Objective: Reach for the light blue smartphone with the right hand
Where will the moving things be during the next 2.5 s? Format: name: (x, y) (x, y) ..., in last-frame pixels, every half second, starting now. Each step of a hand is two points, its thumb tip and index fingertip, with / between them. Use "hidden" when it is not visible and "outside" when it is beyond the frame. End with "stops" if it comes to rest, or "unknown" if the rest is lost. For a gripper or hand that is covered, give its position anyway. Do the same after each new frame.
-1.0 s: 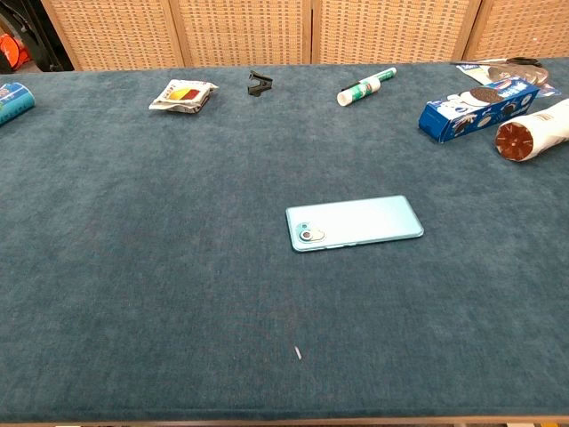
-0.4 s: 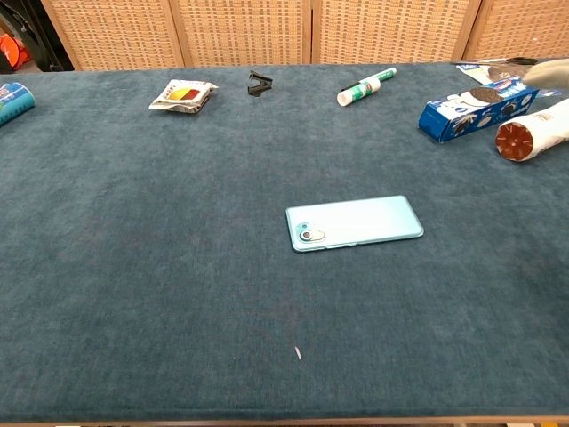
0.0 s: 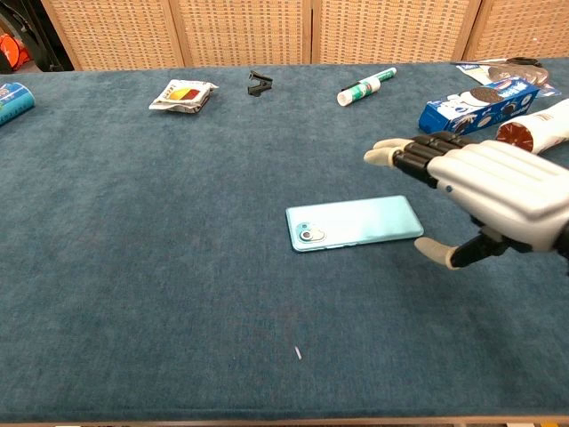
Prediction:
light blue smartphone: (354, 223) (354, 223) (354, 223) (352, 221) (343, 200) (336, 182)
right robot hand: (417, 243)/(365, 157) (380, 246)/(330, 177) (380, 251)/(331, 190) (371, 246)/(329, 200) (356, 212)/(330, 190) (350, 184)/(329, 164)

